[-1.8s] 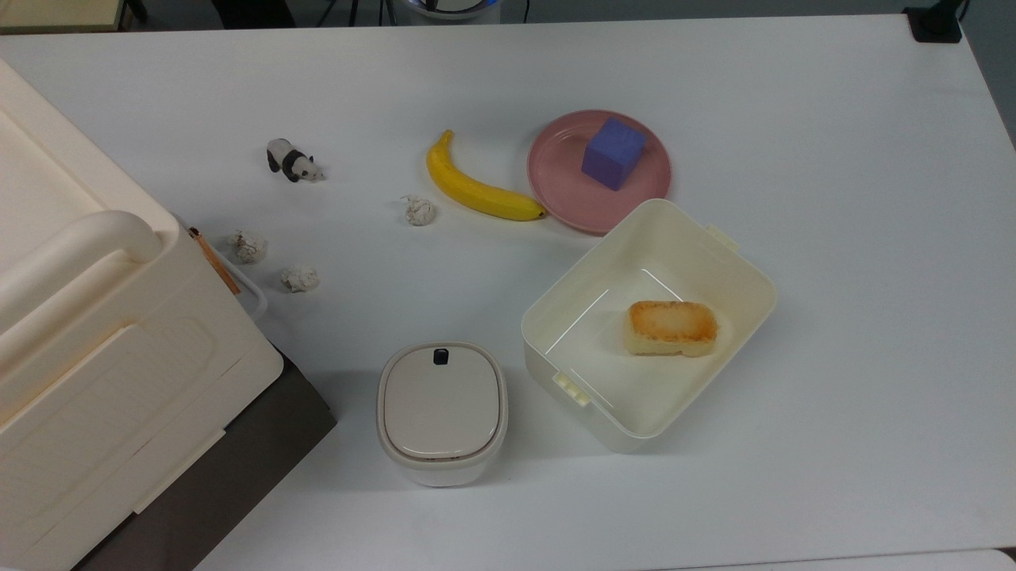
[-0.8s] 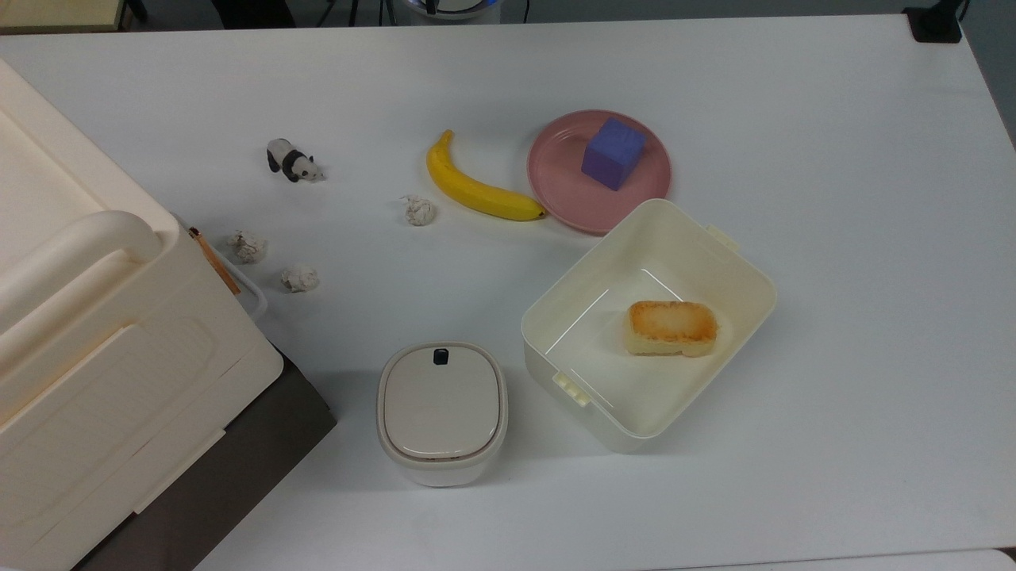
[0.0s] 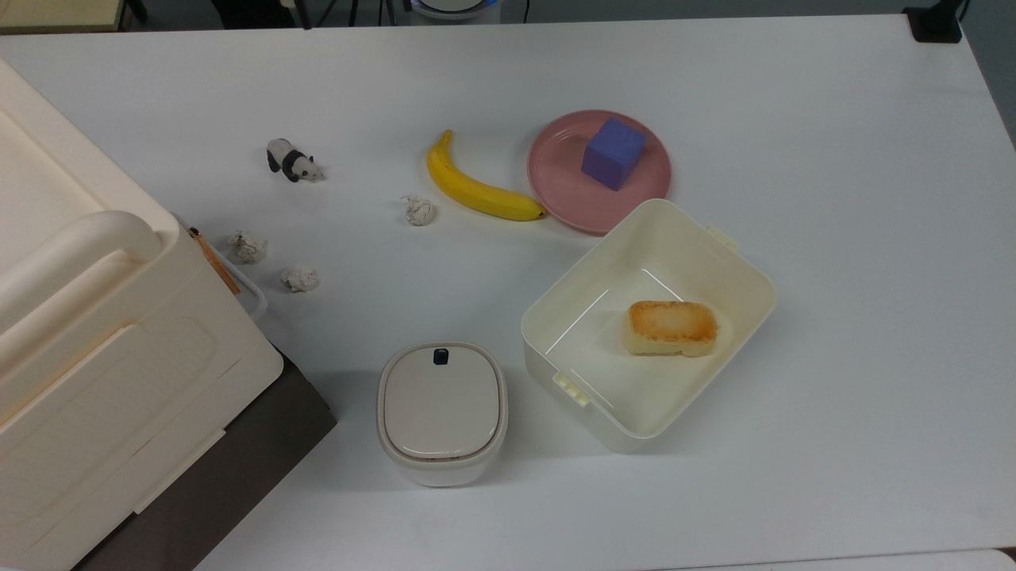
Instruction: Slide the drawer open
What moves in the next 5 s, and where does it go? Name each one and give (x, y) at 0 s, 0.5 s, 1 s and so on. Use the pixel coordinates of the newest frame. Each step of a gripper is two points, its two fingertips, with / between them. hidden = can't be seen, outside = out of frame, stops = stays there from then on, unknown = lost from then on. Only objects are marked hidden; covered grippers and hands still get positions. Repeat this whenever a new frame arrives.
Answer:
gripper: (311, 24)/(401, 8) (277, 60)/(364, 38) (252, 115)/(338, 95) (236, 156)/(321, 138) (216, 192)/(299, 175) (195, 205)/(279, 190) (191, 228)/(274, 213) (190, 235)/(272, 221) (193, 239)/(274, 224) (194, 240)/(275, 225) (206, 244)/(285, 228)

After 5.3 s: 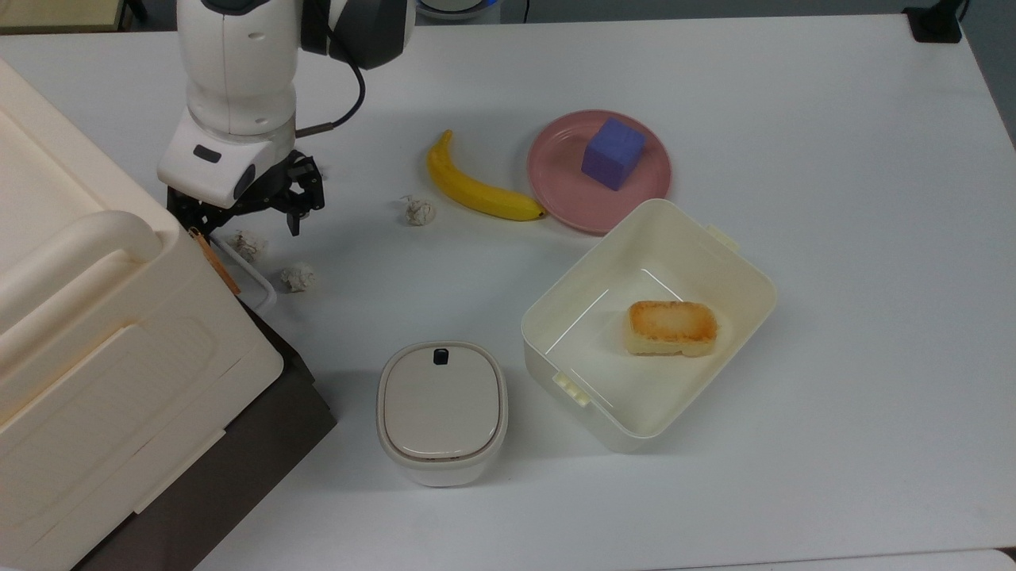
brown wooden drawer with white handle: (138, 347) (140, 346) (154, 331) (166, 321) (178, 311) stops
gripper: (213, 246)/(291, 230) (214, 245)/(293, 229) (231, 232)/(308, 215) (247, 224)/(323, 205) (266, 213)/(340, 192) (268, 207)/(343, 186) (291, 125)/(373, 106) (342, 59)/(432, 55) (386, 56)/(475, 59) (363, 55)/(451, 60) (357, 53)/(446, 60)

